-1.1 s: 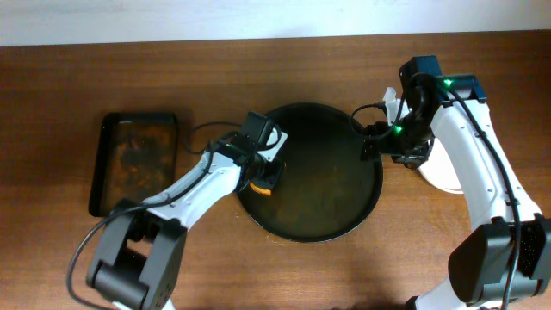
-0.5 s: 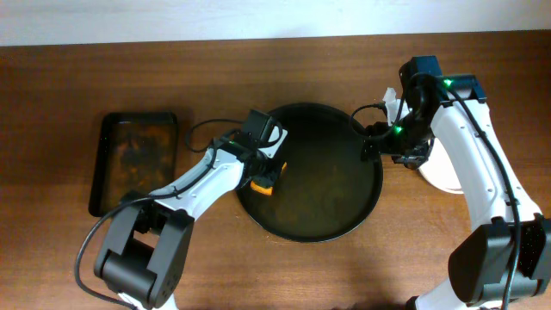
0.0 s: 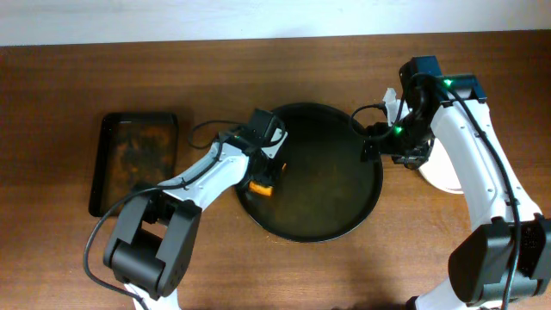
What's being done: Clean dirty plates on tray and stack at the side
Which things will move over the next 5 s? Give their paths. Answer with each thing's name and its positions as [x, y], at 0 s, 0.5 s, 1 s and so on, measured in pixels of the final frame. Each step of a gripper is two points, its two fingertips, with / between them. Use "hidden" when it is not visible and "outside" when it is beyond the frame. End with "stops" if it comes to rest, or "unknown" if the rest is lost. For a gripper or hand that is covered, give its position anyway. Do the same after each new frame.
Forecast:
orange and green sponge: [268, 177] [270, 177] [270, 177] [277, 173] [292, 167] [281, 169] [264, 162] [259, 147] [210, 135] [128, 130] [127, 140]
robot's left gripper: [269, 172]/[269, 172] [262, 182]/[263, 183] [264, 186]/[264, 186] [262, 170]/[271, 172] [280, 177]/[280, 177] [284, 175]/[284, 175] [261, 170]/[261, 170] [257, 155]/[257, 155] [205, 135]/[205, 135] [121, 138]/[121, 138] [119, 139]/[119, 139]

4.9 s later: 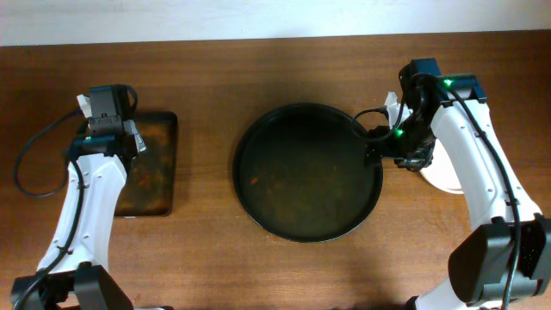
orange and green sponge: [123, 134] [144, 164] stops
robot's left gripper: [109, 145]/[109, 145] [145, 167]/[145, 167] [119, 162]/[160, 155] [149, 203]/[190, 192] [136, 207]/[183, 203] [136, 208]/[183, 204] [137, 209]/[184, 205] [137, 209]/[184, 205] [135, 210]/[183, 206] [153, 190]/[200, 196] [156, 195]/[202, 201]
robot's right gripper: [366, 164]/[396, 165] [367, 164]/[397, 166] [367, 165]/[397, 167] [363, 165]/[404, 167] [382, 187]/[428, 186] [382, 181]/[427, 180] [390, 182]/[438, 173] [378, 194]/[422, 185] stops

